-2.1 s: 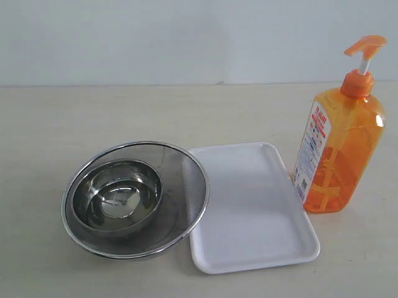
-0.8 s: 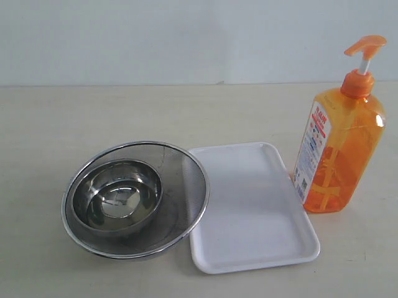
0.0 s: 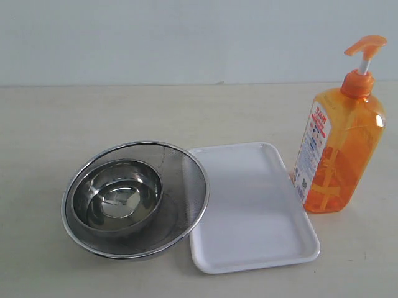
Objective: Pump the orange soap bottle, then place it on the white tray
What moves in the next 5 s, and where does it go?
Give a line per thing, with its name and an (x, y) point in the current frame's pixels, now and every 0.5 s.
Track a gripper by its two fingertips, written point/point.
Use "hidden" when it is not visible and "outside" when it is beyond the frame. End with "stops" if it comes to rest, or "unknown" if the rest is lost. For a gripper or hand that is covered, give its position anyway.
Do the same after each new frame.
robot's right gripper: outside outside outside outside outside (383, 99)/outside (363, 82)/outside (330, 104)/(386, 98) (319, 120)/(373, 115) (302, 126)/(357, 119) (304, 143)/(358, 140)

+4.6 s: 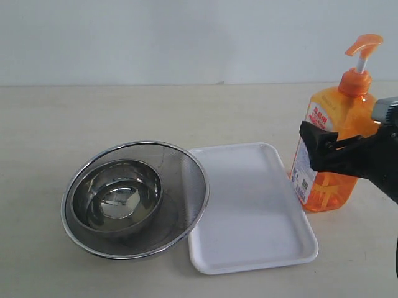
orange soap pump bottle: (337, 139) (337, 139) (338, 138) (340, 136) (343, 134) (347, 129) (345, 102) (304, 66) (213, 57) (122, 49) (61, 63)
robot's right gripper: (303, 126)/(359, 119) (303, 146)/(357, 144) (300, 146)/(353, 143) (306, 141)/(345, 139) (309, 140)/(348, 139) (314, 134)/(352, 134) (313, 110)/(354, 104) (315, 51)/(359, 40) (222, 29)/(268, 7) outside outside/(35, 19)

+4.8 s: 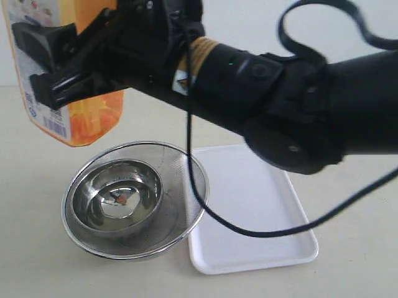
orange soap pump bottle: (67, 53) (52, 79) (36, 105) (25, 131) (27, 146) (31, 153) stops
robot's right gripper: (17, 27)/(76, 3) outside/(30, 50) outside/(23, 81) outside/(24, 116) outside/(32, 127) (2, 163)/(40, 137) (3, 164)/(41, 137) outside/(48, 116) outside/(42, 96) outside/(38, 87) outside/(33, 65)

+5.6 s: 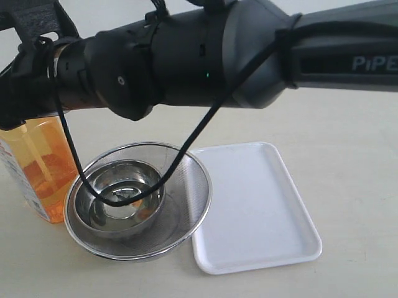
robot's right gripper: outside/(34, 79) (25, 99)/(26, 98) (37, 92)/(37, 92) (113, 129)/(114, 129) (152, 154)/(152, 154) (218, 145)/(218, 145) outside outside outside stops

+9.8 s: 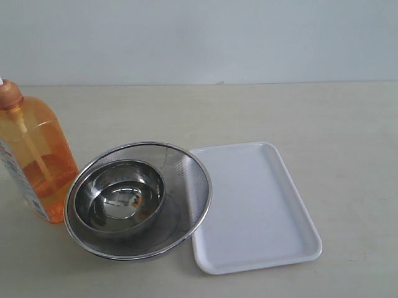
orange soap pump bottle: (34, 153) (34, 153) (35, 155) (34, 161) (33, 166) (33, 167) (32, 167) (32, 167) (35, 165) stops
round metal mesh strainer: (137, 201) (137, 201) (138, 201) (141, 202) (143, 203) stops
robot's left gripper: outside outside outside/(1, 93) outside outside outside outside outside outside/(2, 121) outside/(1, 153) outside/(4, 152)

